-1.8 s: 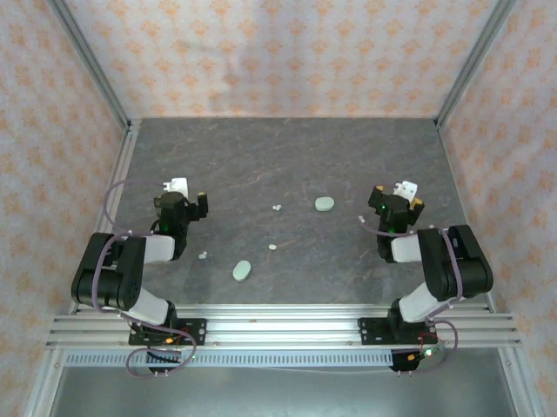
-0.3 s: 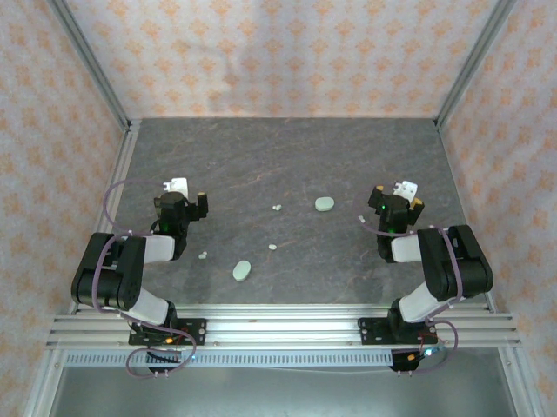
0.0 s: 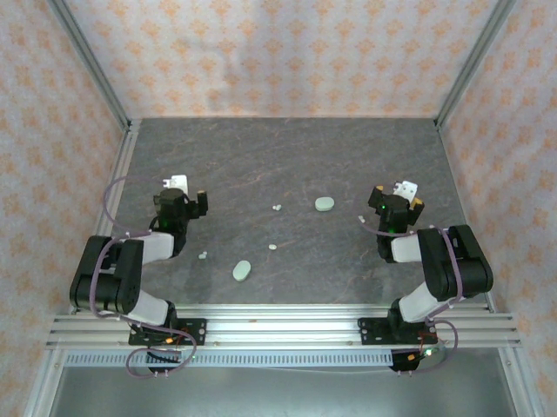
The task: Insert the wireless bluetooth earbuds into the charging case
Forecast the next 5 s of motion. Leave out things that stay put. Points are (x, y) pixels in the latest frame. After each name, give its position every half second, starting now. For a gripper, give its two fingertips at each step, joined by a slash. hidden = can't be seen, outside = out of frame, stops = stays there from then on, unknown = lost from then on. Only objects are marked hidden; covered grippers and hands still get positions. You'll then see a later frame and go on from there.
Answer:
mint green charging case: (242, 270) (242, 270) (242, 270) hidden hidden (258, 256) (269, 249) (283, 236) (281, 216) (279, 196) (278, 178)
robot's left gripper: (168, 194)/(199, 193) (169, 190)/(200, 185) (209, 236)/(241, 242) (222, 261)/(248, 274) (234, 269)/(253, 280) (246, 267)/(256, 274) (261, 244)/(269, 253) (278, 239)/(286, 247) (277, 232)/(290, 247) (250, 191)/(278, 205) (247, 176)/(273, 195)
robot's right gripper: (384, 188)/(413, 199) (382, 162)/(412, 172) (331, 188)/(361, 193) (315, 200)/(343, 206) (315, 203)/(344, 209) (309, 211)/(336, 219) (292, 225)/(310, 234) (281, 236)/(295, 243) (284, 236)/(286, 237) (282, 196)/(284, 199) (283, 172)/(285, 176)

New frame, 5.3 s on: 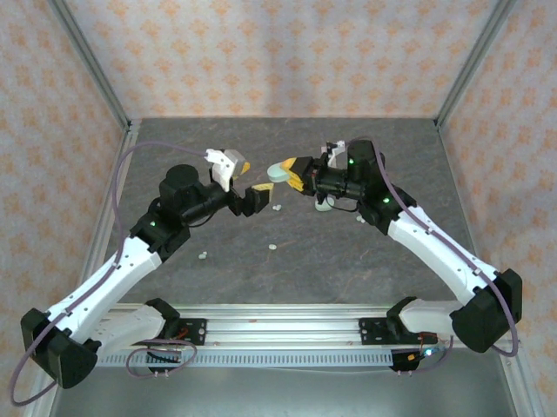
robot's left gripper: (250, 165)/(272, 184) (270, 159)/(280, 176) (274, 158)/(283, 175) (277, 159)/(284, 173) (278, 158)/(285, 173) (278, 155)/(286, 172) (280, 158)/(285, 171) (282, 162)/(285, 170) (281, 169)/(284, 177) (275, 181)/(277, 190) (273, 185)/(275, 193)
robot's right gripper: (284, 170)/(285, 174) (285, 165)/(285, 169) (286, 161)/(287, 166) (286, 161)/(286, 166) (286, 161)/(286, 166) (285, 162)/(285, 166) (285, 162)/(285, 166) (285, 160)/(285, 166) (289, 156)/(291, 170) (305, 185)/(313, 175) (288, 195)/(295, 179)

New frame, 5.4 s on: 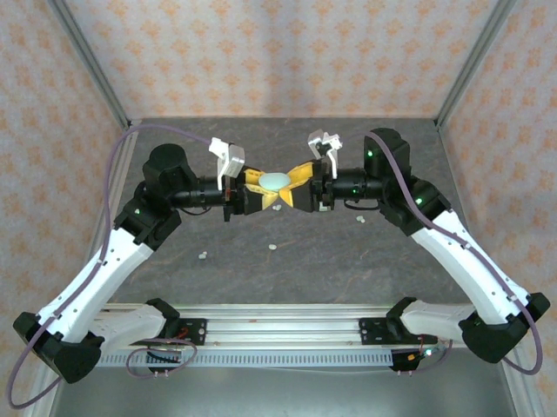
mint green charging case: (274, 182) (274, 180) (275, 185) (275, 191) (277, 190) (277, 188) (276, 187) (277, 185) (277, 184) (262, 195) (250, 208)
robot's left gripper: (275, 184)/(276, 193) (274, 182)/(276, 191) (274, 183)/(276, 191) (276, 191)/(277, 200) (276, 192)/(277, 201) (279, 191)/(279, 199) (278, 190)/(278, 198) (278, 189)/(279, 198) (277, 190)/(278, 199) (263, 200)/(265, 209) (250, 213)/(252, 223)
robot's right gripper: (281, 192)/(286, 180) (280, 186)/(286, 177) (282, 175)/(289, 168) (283, 180)/(291, 168) (283, 198)/(288, 180) (282, 194)/(284, 184) (282, 188)/(284, 181) (283, 170)/(289, 164) (297, 159)/(307, 156) (298, 166)/(310, 172) (238, 221)/(250, 223)

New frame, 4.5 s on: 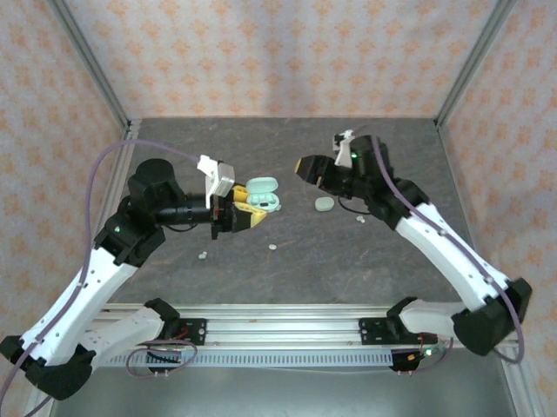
mint green charging case: (262, 195) (250, 208) (244, 211) (247, 208) (248, 207) (249, 205) (249, 205) (249, 205) (252, 208) (253, 215) (251, 215)
mint green earbud: (203, 255) (203, 255) (203, 255) hidden hidden hidden hidden hidden (268, 228) (272, 228) (278, 227)
robot's left gripper: (263, 200)/(264, 210) (250, 213)/(252, 223) (245, 217)/(247, 226) (248, 214)/(251, 223) (249, 213)/(251, 222) (250, 212)/(252, 221) (250, 212)/(252, 221) (250, 211)/(252, 220) (252, 212)/(255, 220) (253, 221)/(256, 228) (249, 222)/(253, 229)
robot's right gripper: (298, 167)/(310, 173) (237, 221)/(249, 223) (212, 247)/(220, 242) (203, 255)/(207, 248) (204, 261)/(209, 249) (203, 262)/(208, 249) (203, 259)/(207, 251) (221, 245)/(225, 242) (268, 227)/(274, 227) (273, 226)/(287, 225) (276, 215)/(288, 213)

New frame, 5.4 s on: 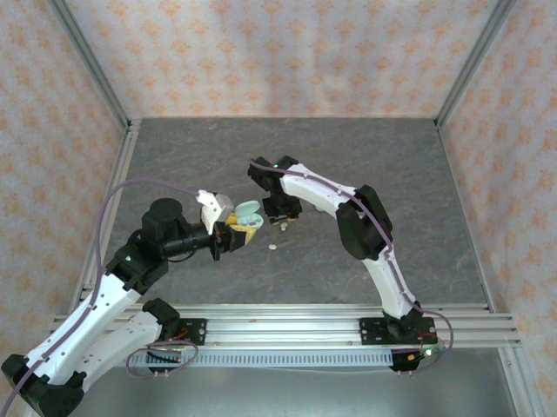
mint green earbud: (284, 227) (283, 227) (282, 227) (282, 227) (282, 227) (282, 226) (283, 226) (292, 210) hidden hidden hidden
robot's right gripper: (279, 221)/(289, 219) (279, 225)/(290, 223) (277, 225)/(288, 225) (276, 224)/(285, 223) (277, 226)/(285, 225) (279, 224)/(284, 223) (280, 224)/(284, 223) (290, 207)/(293, 207) (284, 194)/(285, 194) (251, 210)/(252, 210) (244, 210)/(245, 210)

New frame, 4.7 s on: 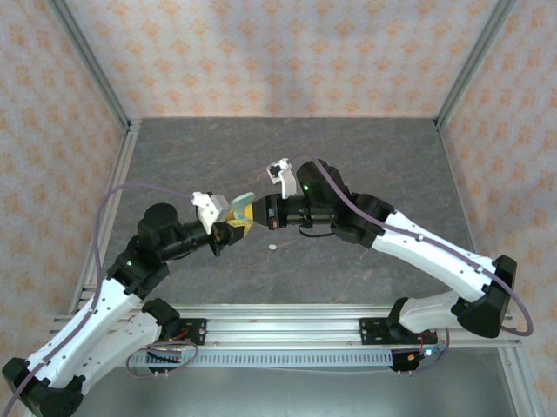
mint green charging case: (243, 208) (245, 207) (246, 207) (246, 206) (246, 206) (241, 209) (231, 215) (228, 218) stops
mint green earbud: hidden hidden hidden hidden hidden (238, 216) (228, 222) stops
robot's left gripper: (245, 211)/(250, 219) (246, 210)/(251, 218) (247, 211)/(252, 219) (247, 211)/(252, 219) (247, 211)/(252, 218) (241, 215)/(247, 222) (229, 222)/(235, 228) (229, 223)/(235, 230) stops
robot's right gripper: (248, 211)/(249, 211) (242, 211)/(243, 211) (241, 212)/(245, 211) (242, 211)/(250, 208) (246, 209)/(256, 204) (281, 199)/(290, 198) (281, 253)/(288, 252) (273, 258)/(278, 257) (271, 243)/(274, 243) (267, 237)/(271, 237) (270, 241)/(279, 240)

